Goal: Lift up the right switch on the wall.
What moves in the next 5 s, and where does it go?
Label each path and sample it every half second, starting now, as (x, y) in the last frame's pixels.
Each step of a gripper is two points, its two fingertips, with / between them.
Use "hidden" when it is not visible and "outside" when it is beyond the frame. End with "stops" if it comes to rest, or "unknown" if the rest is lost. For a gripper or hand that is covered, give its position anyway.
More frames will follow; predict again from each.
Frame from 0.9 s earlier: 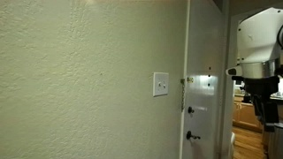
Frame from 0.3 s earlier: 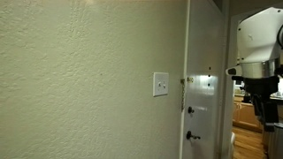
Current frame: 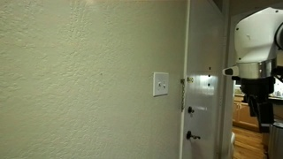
gripper: (255, 116)/(264, 131) (231, 115)/(234, 126) (211, 108)/(208, 114) (210, 107)/(206, 114) (201, 106)/(196, 111) (189, 104)/(180, 109) (180, 97)/(170, 101) (180, 97)/(170, 100) (180, 92)/(170, 95) (172, 91)/(166, 92) (167, 89)/(165, 90)

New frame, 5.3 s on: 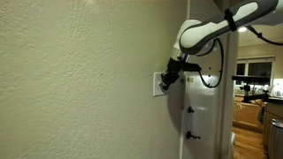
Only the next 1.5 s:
gripper: (166, 89)/(165, 90) (166, 89)/(165, 89) (170, 82)/(169, 82) (177, 86)/(175, 87)

